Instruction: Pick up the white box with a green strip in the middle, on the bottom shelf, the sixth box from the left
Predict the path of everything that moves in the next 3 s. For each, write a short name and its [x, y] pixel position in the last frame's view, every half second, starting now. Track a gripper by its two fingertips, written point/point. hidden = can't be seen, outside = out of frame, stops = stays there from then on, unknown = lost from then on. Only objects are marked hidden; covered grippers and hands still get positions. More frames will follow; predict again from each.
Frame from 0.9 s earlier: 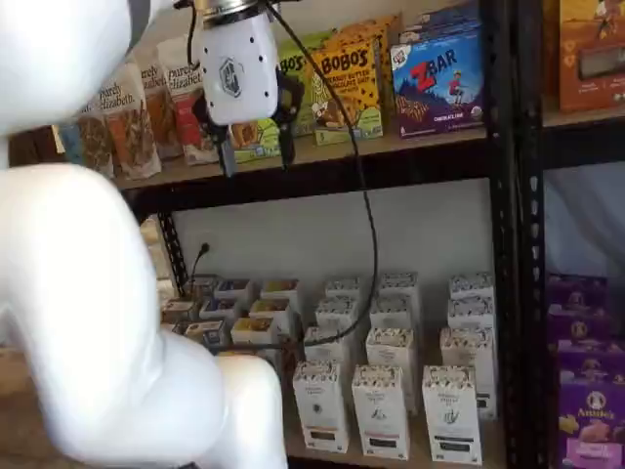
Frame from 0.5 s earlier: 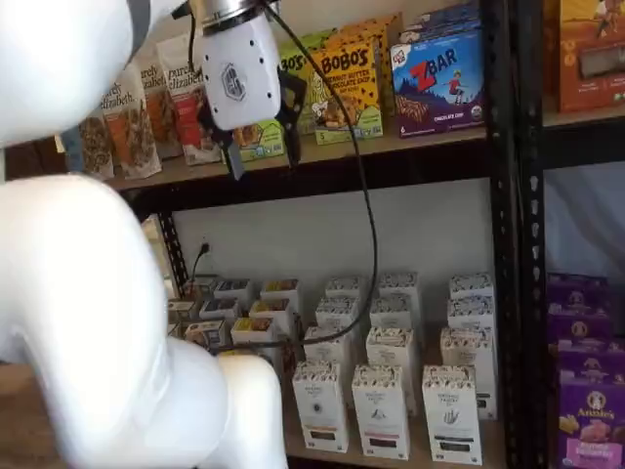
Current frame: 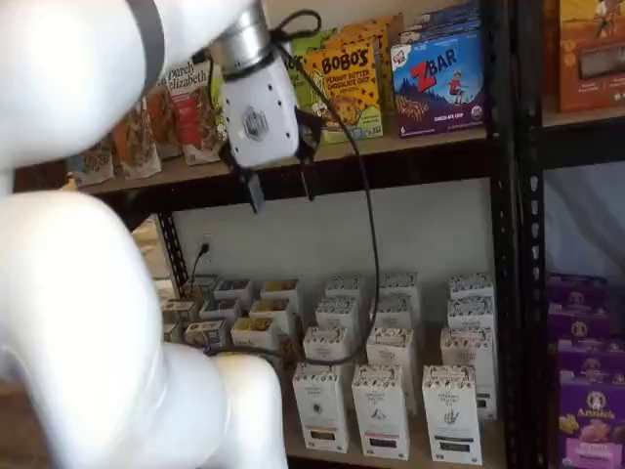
gripper: [260, 202]/[310, 191] [289, 248]/[337, 240] [316, 299]/[362, 293] [331, 334]/[375, 331] [344, 363]/[386, 361] [360, 376]/[401, 374] [385, 376]/[424, 373]

